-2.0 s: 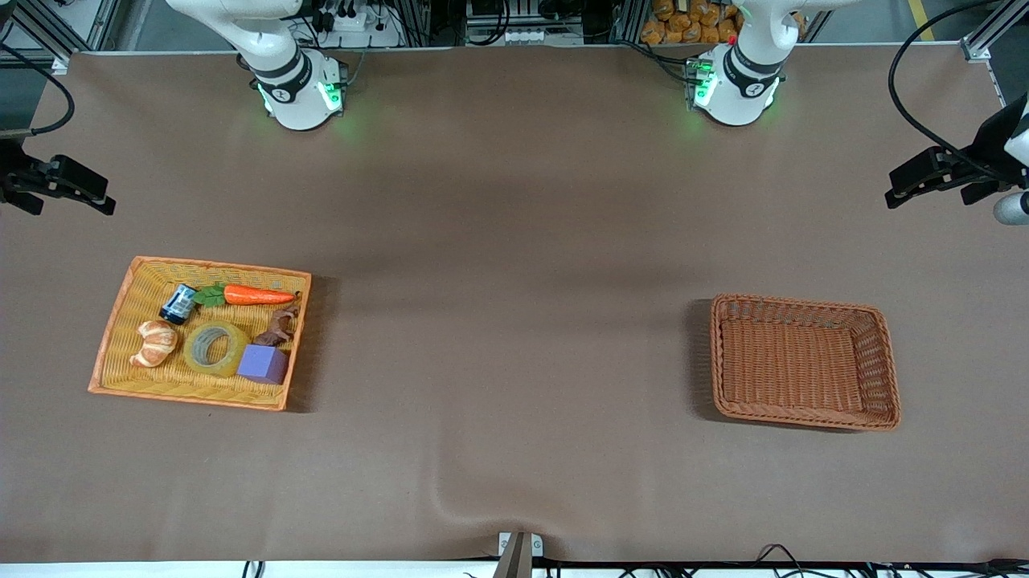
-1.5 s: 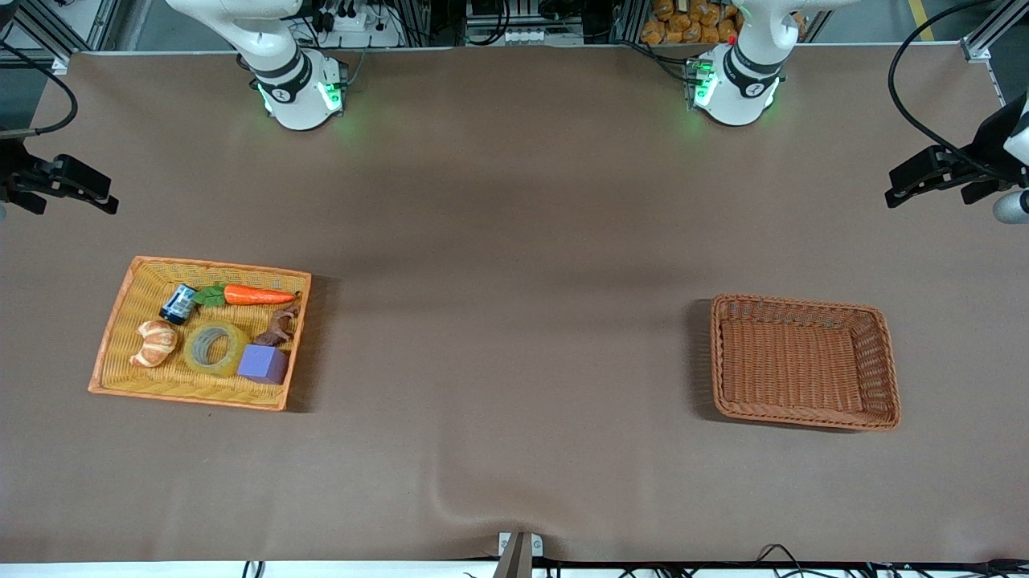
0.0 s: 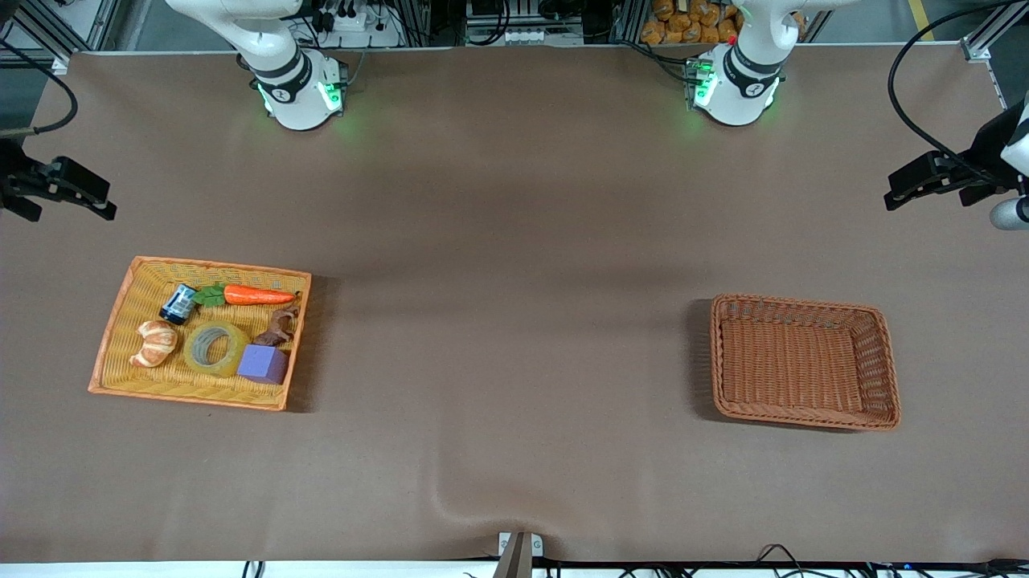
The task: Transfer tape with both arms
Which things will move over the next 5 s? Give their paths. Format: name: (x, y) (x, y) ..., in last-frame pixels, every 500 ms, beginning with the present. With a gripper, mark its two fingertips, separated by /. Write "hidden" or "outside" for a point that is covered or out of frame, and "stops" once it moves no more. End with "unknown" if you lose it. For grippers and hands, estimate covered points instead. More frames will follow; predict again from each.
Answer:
yellow tape roll: (215, 348) (215, 348) (215, 348) (215, 348) (217, 348) (218, 348) (215, 348) (210, 348) (241, 345) (312, 337) (390, 332)
robot's right gripper: (41, 216)/(110, 214) (80, 259)/(142, 258) (147, 341)/(198, 341) (153, 355)/(197, 358) (167, 337)/(209, 342) (171, 341)/(212, 346) (186, 346)/(205, 348) (187, 348)/(197, 349) (166, 328)/(177, 329) (245, 331)/(256, 333) (395, 313)/(405, 315)

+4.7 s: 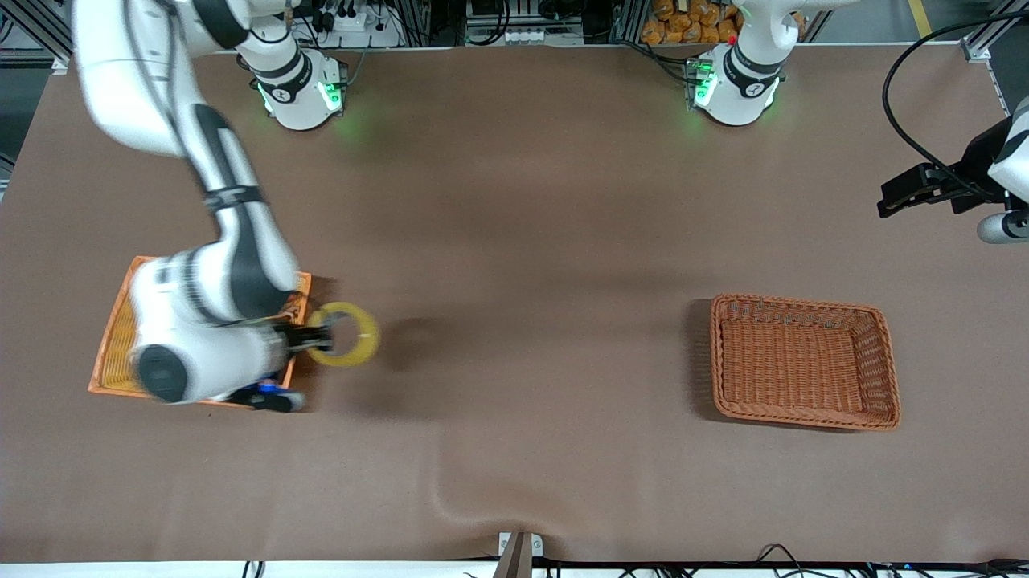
yellow tape roll: (342, 334) (427, 330) (436, 338) stops
robot's left gripper: (883, 212)/(951, 207) (882, 212)/(950, 208) (882, 213)/(950, 208) (879, 213)/(947, 209) (822, 237)/(886, 239) (652, 283)/(708, 283) (519, 320)/(569, 319) (446, 322)/(490, 319) (444, 327)/(483, 324) (445, 334)/(477, 331) (444, 337)/(474, 335)
robot's right gripper: (313, 328)/(324, 330) (411, 311)/(421, 315) (370, 324)/(403, 340) (245, 322)/(292, 328) (144, 278)/(193, 280) (35, 221)/(93, 227) (14, 212)/(76, 223) outside/(65, 207) (14, 198)/(78, 207) (23, 204)/(85, 212) (31, 214)/(92, 219)

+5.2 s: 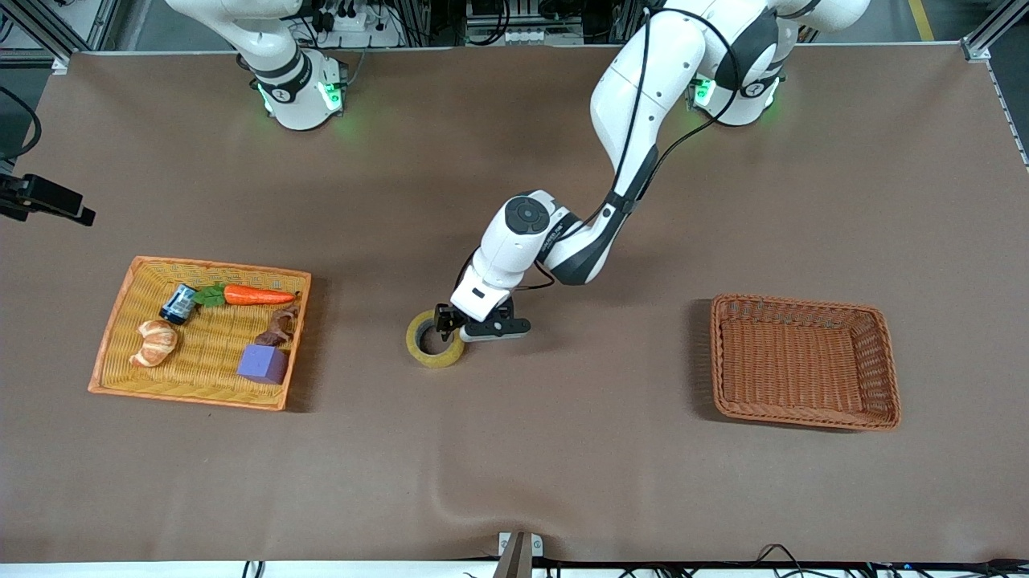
yellow tape roll: (436, 339) (436, 339) (433, 341) (432, 342) (452, 350) (513, 369) (649, 361) (755, 353) (786, 357) (802, 357) (810, 356)
robot's left gripper: (443, 338)/(471, 335) (444, 339)/(472, 337) (446, 342)/(466, 340) (446, 341)/(460, 340) (450, 347)/(462, 347) (517, 368)/(528, 366) (673, 362)/(685, 359) (826, 346)/(838, 344) (827, 357)/(838, 356) (845, 366)/(891, 364) (900, 302)/(964, 300)

